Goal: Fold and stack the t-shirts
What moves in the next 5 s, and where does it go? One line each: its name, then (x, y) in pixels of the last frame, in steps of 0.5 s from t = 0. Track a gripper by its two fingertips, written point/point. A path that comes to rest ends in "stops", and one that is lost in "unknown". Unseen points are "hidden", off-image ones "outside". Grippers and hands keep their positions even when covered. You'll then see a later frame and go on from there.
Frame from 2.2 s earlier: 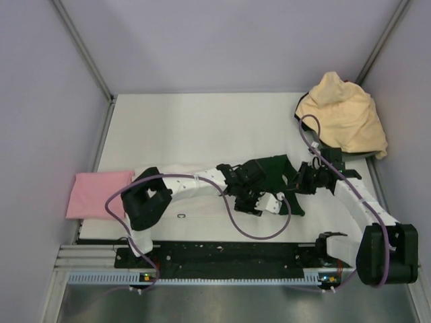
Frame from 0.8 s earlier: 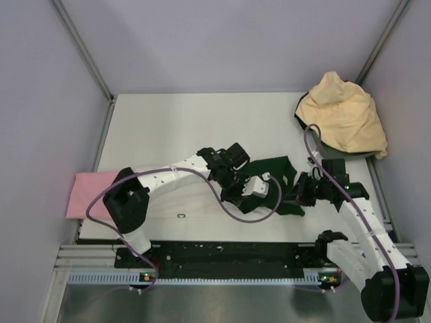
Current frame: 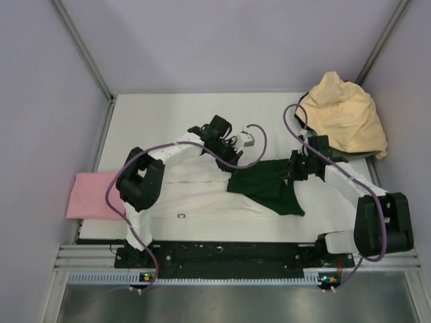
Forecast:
robot's left gripper: (236, 173)/(236, 173) (233, 167)/(234, 167) (228, 157)/(233, 163) (230, 182)/(233, 186) (231, 185)/(231, 185) (229, 186)/(231, 188) (233, 169)/(235, 173) (162, 152)/(168, 156) (148, 179)/(152, 182) (153, 202)/(156, 208) (149, 185)/(155, 192)
robot's right gripper: (281, 176)/(281, 176) (280, 172)/(280, 172) (284, 168)/(292, 170) (275, 190)/(281, 193) (278, 195)/(279, 195) (283, 201)/(284, 202) (288, 173)/(295, 175) (287, 166)/(294, 167) (281, 146)/(281, 146) (265, 114)/(271, 116) (287, 134)/(299, 136)

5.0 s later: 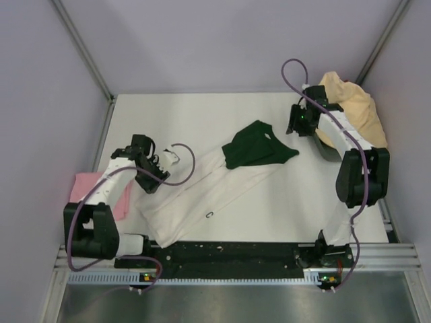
white and green Charlie Brown t-shirt: (213, 183) (222, 180) (233, 177) (235, 176) (235, 176) (235, 176) (237, 166) (237, 154) (236, 150) stops
robot's left gripper: (149, 185)/(155, 192) (152, 196)/(154, 199) (197, 218)/(197, 224) (189, 205)/(189, 216) (199, 221)/(189, 243) (200, 229)/(196, 238) (200, 219)/(200, 219) (209, 161)/(209, 161) (213, 149)/(213, 149) (215, 145)/(215, 145) (212, 119)/(218, 127)
robot's right gripper: (287, 133)/(298, 135) (287, 146)/(287, 146) (263, 106)/(271, 110) (260, 108)/(272, 104) (255, 235)/(250, 217) (252, 247)/(245, 236) (245, 222)/(245, 222) (256, 179)/(256, 178) (257, 156)/(257, 156) (258, 151)/(258, 151) (268, 130)/(271, 127)

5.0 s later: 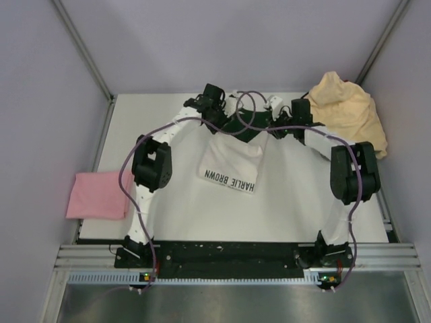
white and green Charlie Brown t-shirt: (237, 148) (237, 148) (237, 148) (237, 148) (233, 165) (231, 184) (232, 185) (234, 178) stops
robot's left gripper: (213, 122)/(218, 130) (206, 155)/(208, 165) (205, 168)/(205, 182) (205, 178)/(205, 178) (198, 195)/(198, 195) (193, 210)/(193, 210) (206, 168)/(206, 168) (215, 151)/(215, 151) (208, 139)/(212, 145) (222, 151)/(222, 151) (216, 177)/(216, 177)
robot's right gripper: (267, 131)/(270, 128) (244, 185)/(245, 173) (250, 198)/(249, 186) (248, 188)/(248, 188) (252, 200)/(252, 200) (254, 214)/(254, 214) (264, 175)/(265, 175) (266, 161)/(266, 160) (264, 151)/(267, 149) (263, 136)/(264, 136) (256, 169)/(256, 169)

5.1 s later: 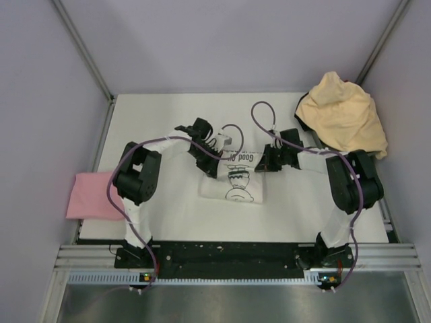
robot's left gripper: (216, 177)/(216, 178) (214, 178)/(216, 181) (206, 194)/(208, 200) (205, 196)/(206, 201) (207, 153)/(211, 162) (209, 149)/(216, 153) (213, 150)/(213, 150) (209, 147)/(212, 148) (194, 152)/(206, 152) (207, 172)/(215, 169) (214, 178)/(214, 178)
robot's right gripper: (256, 169)/(256, 169) (260, 159)/(267, 159) (259, 152)/(265, 152) (259, 150)/(261, 150) (266, 148)/(278, 148) (259, 194)/(269, 195) (261, 198)/(261, 198) (261, 201)/(263, 202) (262, 180)/(271, 182) (265, 181)/(274, 182) (269, 182)/(279, 183)

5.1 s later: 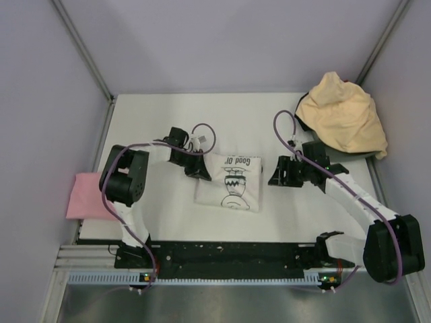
white and green Charlie Brown t-shirt: (230, 182) (182, 193) (149, 201) (125, 199) (104, 194) (95, 192) (92, 196) (92, 196) (95, 195) (106, 194) (105, 194)
robot's left gripper: (210, 179)/(210, 179) (167, 184)/(167, 184) (133, 190)/(133, 190) (111, 187)/(111, 187) (91, 181)/(91, 181) (76, 184)/(76, 184) (51, 189)/(56, 190) (110, 180)/(116, 183) (126, 194)/(126, 194) (142, 189)/(145, 190) (101, 180)/(102, 180)
robot's right gripper: (269, 182)/(279, 183) (273, 181)/(283, 181) (274, 182)/(284, 181) (275, 182)/(286, 181) (276, 182)/(287, 180) (277, 181)/(288, 180) (277, 181)/(288, 180) (277, 181)/(288, 180) (278, 181)/(290, 180) stops

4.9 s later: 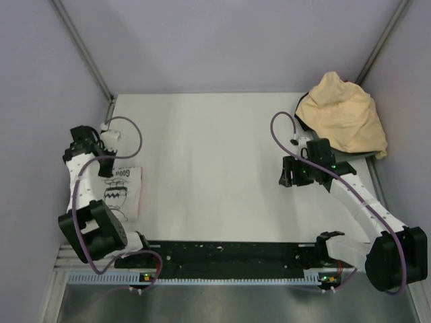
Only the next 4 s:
robot's left gripper: (109, 175)/(111, 176) (83, 214)/(84, 214) (79, 182)/(81, 182) (83, 178)/(84, 179) (93, 143)/(116, 150) (157, 154)/(176, 167) (167, 150)/(188, 156) (164, 149)/(187, 155) (165, 154)/(187, 161)
robot's right gripper: (280, 182)/(292, 180) (280, 182)/(292, 180) (280, 181)/(292, 179) (281, 180)/(293, 178) (281, 179)/(295, 177) (284, 170)/(300, 167) (289, 165)/(306, 163) (292, 163)/(310, 161) (291, 162)/(310, 160)

